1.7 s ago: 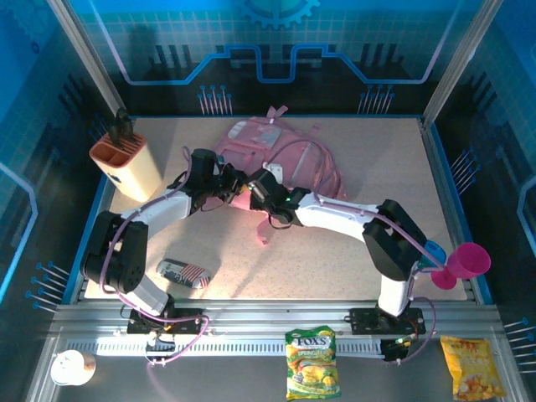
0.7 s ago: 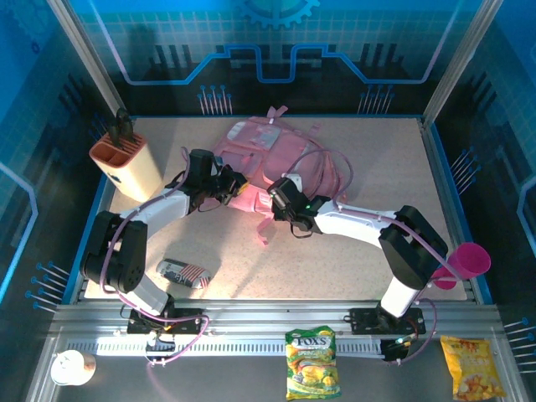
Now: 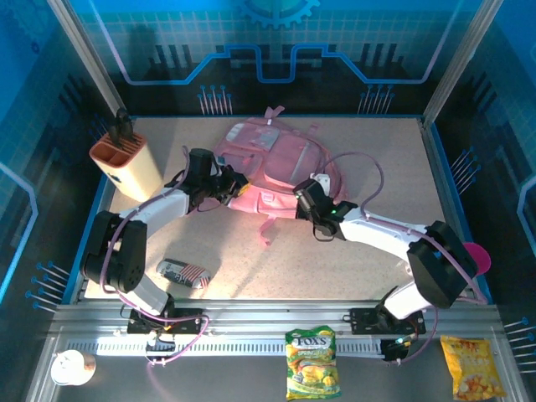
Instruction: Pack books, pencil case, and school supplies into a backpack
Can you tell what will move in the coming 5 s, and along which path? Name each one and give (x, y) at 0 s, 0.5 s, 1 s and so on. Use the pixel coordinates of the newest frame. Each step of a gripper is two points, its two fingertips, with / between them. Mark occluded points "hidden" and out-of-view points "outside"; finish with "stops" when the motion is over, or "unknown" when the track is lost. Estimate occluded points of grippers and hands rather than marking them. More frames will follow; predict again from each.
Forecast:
robot's left gripper: (254, 185)/(254, 184) (258, 177)/(258, 176) (239, 181)/(245, 170) (250, 188)/(253, 180) (254, 193)/(257, 185) (256, 189)/(257, 187) (257, 187)/(257, 186) (255, 187)/(255, 187) (256, 182)/(257, 182) (229, 179)/(235, 168) (230, 198)/(235, 186)
robot's right gripper: (313, 199)/(313, 199) (311, 204)/(311, 204) (277, 206)/(278, 206) (264, 204)/(264, 204) (264, 204)/(264, 204) (269, 205)/(270, 205) (301, 196)/(303, 196) (298, 198)/(299, 198) (314, 186)/(315, 186) (284, 193)/(285, 193) (254, 196)/(255, 196)

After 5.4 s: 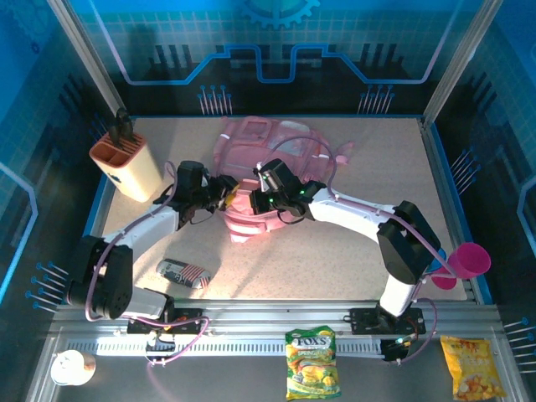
robot's right gripper: (254, 196)/(254, 196) (255, 197)/(255, 197) (285, 199)/(285, 199) (299, 192)/(299, 192) (310, 176)/(312, 175) (313, 166)/(319, 167) (288, 168)/(305, 170) (276, 166)/(296, 168) (275, 186)/(293, 185) (284, 197)/(298, 193) (282, 192)/(290, 192)

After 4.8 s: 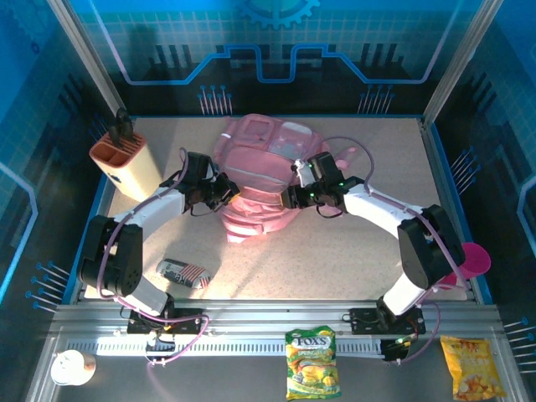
pink backpack: (265, 173) (265, 173) (265, 173) (265, 173) (267, 173) (267, 173) (270, 173) (275, 173) (280, 173) stops
robot's left gripper: (246, 194)/(246, 194) (246, 194)/(246, 194) (246, 194)/(246, 194) (246, 194)/(246, 193) (246, 194)/(247, 193) (246, 194)/(247, 193) (246, 194)/(247, 194) (252, 195)/(252, 194) (249, 196)/(254, 189) (251, 195)/(264, 187) (278, 206)/(292, 205)
robot's right gripper: (284, 196)/(294, 194) (282, 194)/(287, 194) (277, 193)/(289, 192) (283, 195)/(285, 195) (293, 195)/(293, 195) (291, 194)/(301, 192) (293, 190)/(295, 190) (284, 200)/(285, 199) (271, 204)/(277, 202) (297, 190)/(314, 191) (311, 180)/(325, 188)

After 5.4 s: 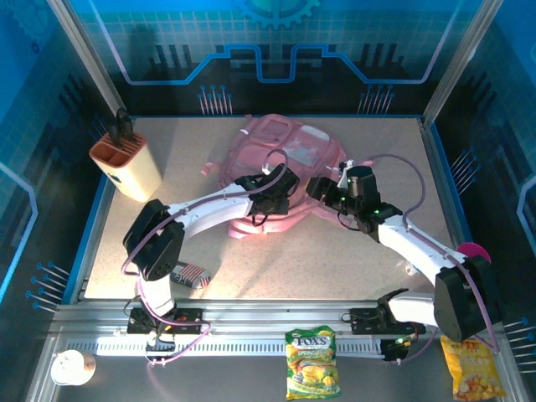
pink backpack: (280, 173) (283, 176) (288, 179) (291, 180) (292, 179) (295, 179) stops
robot's left gripper: (279, 206)/(288, 207) (283, 207)/(283, 207) (315, 200)/(315, 200) (316, 201)/(316, 201) (287, 203)/(287, 203) (265, 194)/(265, 194) (262, 185)/(263, 186) (258, 174)/(265, 174) (218, 193)/(237, 187) (179, 251)/(206, 234) (169, 280)/(193, 257)
robot's right gripper: (312, 181)/(326, 189) (318, 186)/(329, 195) (329, 178)/(334, 190) (319, 181)/(321, 185) (323, 184)/(324, 186) (330, 183)/(331, 186) (331, 183)/(332, 185) (333, 182)/(335, 185) (331, 166)/(346, 178) (312, 171)/(336, 179) (309, 172)/(333, 180)

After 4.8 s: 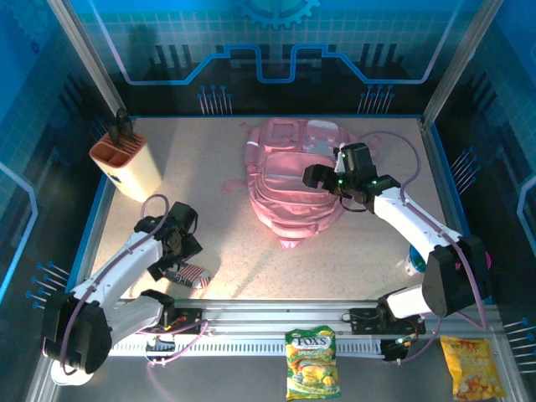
can-shaped case with red and white stripes: (183, 273) (186, 270) (188, 268) (194, 259) (220, 216) (238, 193) (244, 188) (282, 173) (324, 167) (337, 170) (343, 172)
robot's left gripper: (171, 272)/(197, 252) (177, 278)/(196, 257) (184, 273)/(200, 255) (189, 270)/(201, 257) (223, 217)/(233, 203) (243, 192)/(252, 178) (244, 192)/(253, 176) (236, 183)/(258, 172) (284, 182)/(305, 194) (292, 186)/(303, 199) (298, 186)/(303, 191)
robot's right gripper: (310, 173)/(334, 181) (308, 172)/(332, 180) (308, 171)/(331, 179) (307, 171)/(331, 180) (270, 190)/(289, 192) (244, 197)/(260, 196) (245, 197)/(252, 196) (286, 179)/(293, 180) (325, 174)/(333, 176) (337, 179)/(345, 182) (340, 179)/(348, 183)

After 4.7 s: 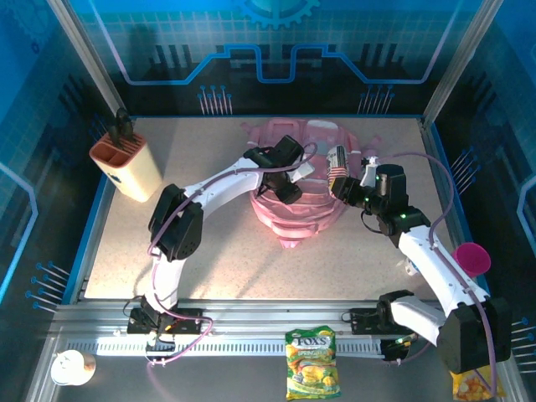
can-shaped case with red and white stripes: (338, 171) (346, 173) (343, 197) (328, 191) (313, 184) (314, 184) (313, 181) (306, 172) (305, 170) hidden hidden
robot's left gripper: (293, 188)/(302, 198) (300, 179)/(304, 182) (305, 173)/(307, 175) (306, 175)/(308, 177) (306, 174)/(308, 175) (306, 174)/(308, 176) (307, 175)/(309, 177) (307, 177)/(310, 179) (289, 170)/(305, 176) (265, 166)/(279, 163) (273, 169)/(281, 166)
robot's right gripper: (337, 179)/(345, 182) (344, 180)/(352, 184) (343, 201)/(349, 206) (318, 195)/(323, 200) (320, 181)/(329, 191) (335, 190)/(349, 205) (323, 197)/(329, 204) (316, 179)/(319, 183) (330, 189)/(339, 197) (325, 188)/(336, 196) (310, 178)/(322, 185)

